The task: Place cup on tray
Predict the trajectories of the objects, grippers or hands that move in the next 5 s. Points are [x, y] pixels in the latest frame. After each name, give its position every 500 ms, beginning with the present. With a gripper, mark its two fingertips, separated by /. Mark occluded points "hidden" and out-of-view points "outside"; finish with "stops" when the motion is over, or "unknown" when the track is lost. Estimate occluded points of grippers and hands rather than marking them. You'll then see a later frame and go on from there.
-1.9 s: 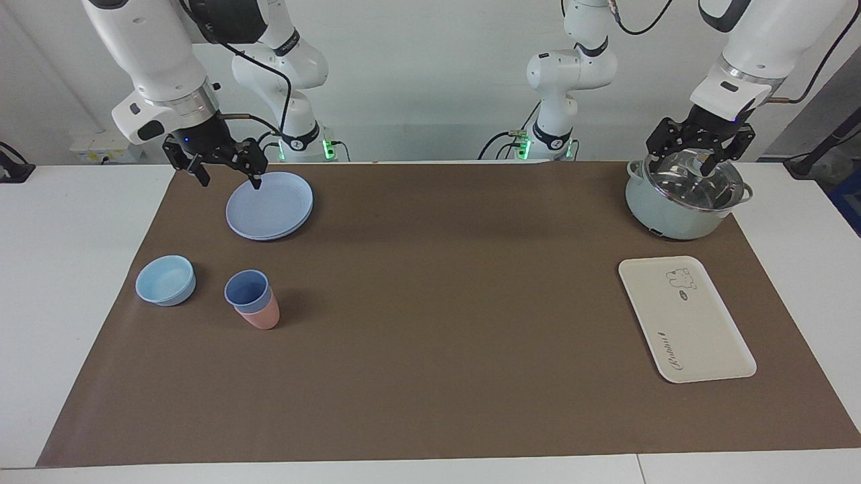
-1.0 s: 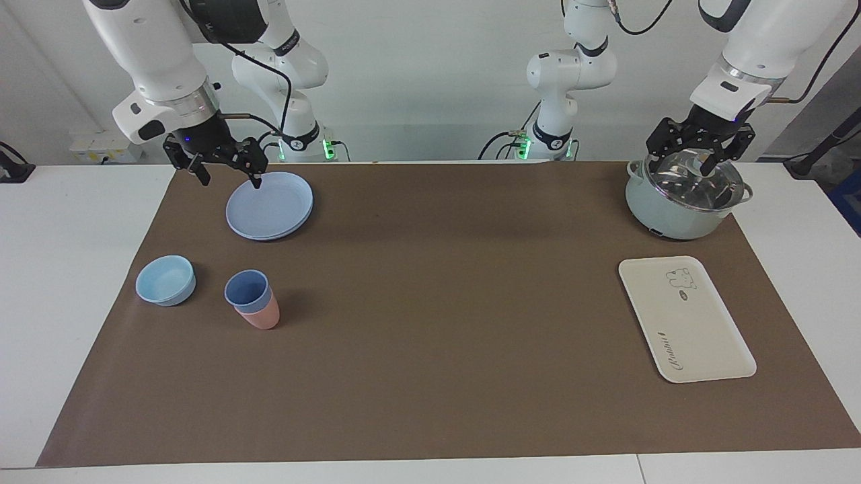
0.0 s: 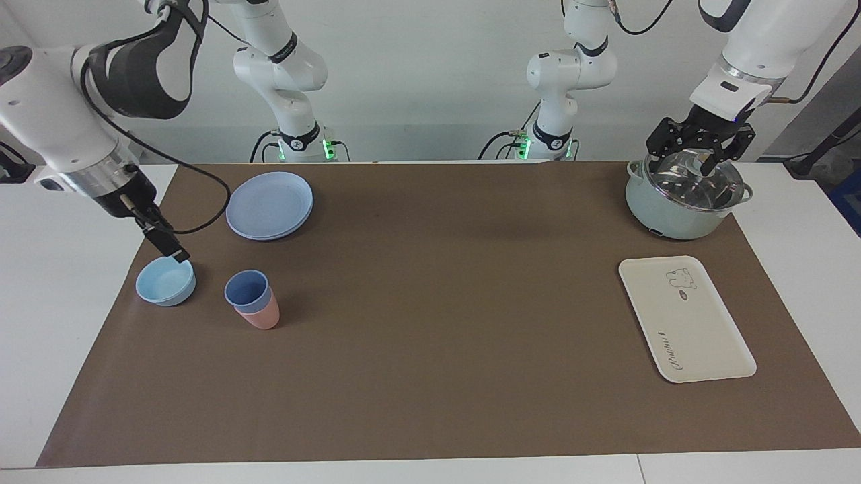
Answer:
blue cup: [252, 296] [252, 296] [252, 296] [252, 296] [252, 296] [264, 291] [309, 268] [393, 217] [424, 212] [441, 210] [438, 213]
pink cup: [256, 305] [256, 305] [256, 305] [256, 305] [256, 305] [265, 302] [309, 282] [389, 235] [419, 229] [435, 228] [433, 231]
robot's left gripper: [655, 168]/[703, 172] [655, 168]/[703, 172] [655, 168]/[703, 172] [655, 168]/[703, 172] [655, 168]/[703, 172] [655, 168]/[703, 172] [653, 168]/[701, 172] [596, 170]/[639, 170] [486, 180]/[516, 174] [470, 191]/[491, 187] [460, 210]/[475, 206]
robot's right gripper: [168, 233]/[184, 259] [181, 276]/[180, 310] [217, 297]/[215, 331] [244, 300]/[242, 334] [255, 296]/[251, 330] [270, 292]/[269, 323] [319, 272]/[325, 297] [390, 227]/[401, 252] [427, 216]/[436, 243] stops

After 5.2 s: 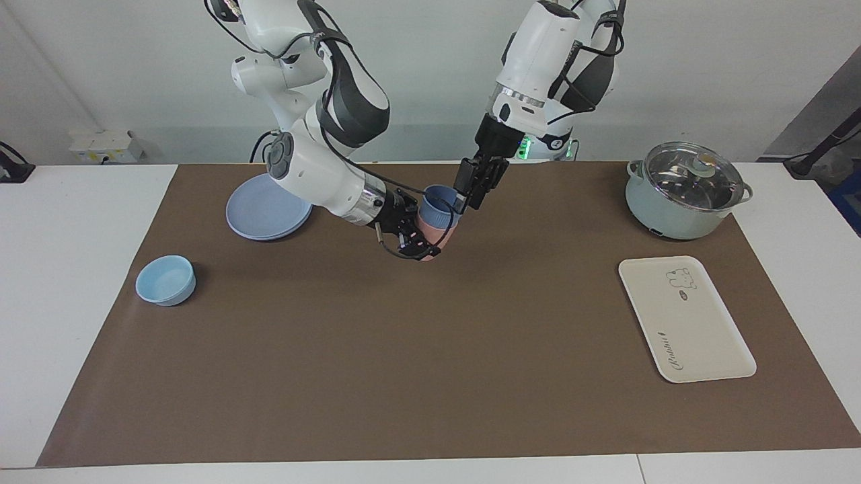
blue cup: [437, 215] [439, 215] [440, 215] [439, 215] [439, 215] [496, 203] [579, 208] [667, 248] [700, 293] [682, 298] [683, 298]
pink cup: [432, 233] [433, 233] [433, 233] [433, 233] [430, 237] [401, 248] [353, 265] [293, 278] [259, 292] [257, 296] [254, 299]
robot's left gripper: [459, 211]/[474, 207] [458, 208]/[472, 203] [452, 204]/[467, 200] [455, 207]/[462, 205] [458, 205]/[460, 204] [497, 178]/[498, 177] [608, 190]/[609, 190] [715, 257]/[716, 256] [720, 285]/[721, 285] [698, 290]/[707, 288] [682, 254]/[727, 257]
robot's right gripper: [430, 224]/[437, 252] [431, 224]/[438, 251] [431, 224]/[438, 251] [431, 225]/[437, 252] [430, 228]/[436, 255] [417, 235]/[420, 264] [356, 259]/[351, 289] [295, 271]/[283, 302] [277, 285]/[265, 314] [275, 287]/[263, 315] [273, 293]/[259, 320]

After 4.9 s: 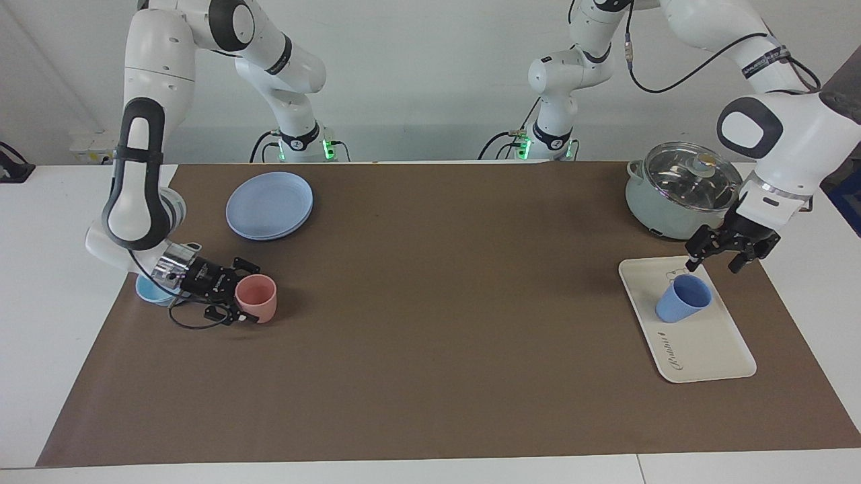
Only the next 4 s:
robot's left gripper: [693, 269]/[731, 270] [647, 219]/[694, 226] [650, 165]/[699, 171] [644, 164]/[691, 168] stops
robot's right gripper: [273, 292]/[260, 319] [268, 294]/[251, 326] [243, 297]/[232, 326] [196, 293]/[201, 315] [193, 249]/[219, 262] [234, 221]/[273, 226] [222, 208]/[266, 212] [210, 189]/[256, 195] [211, 186]/[257, 192]

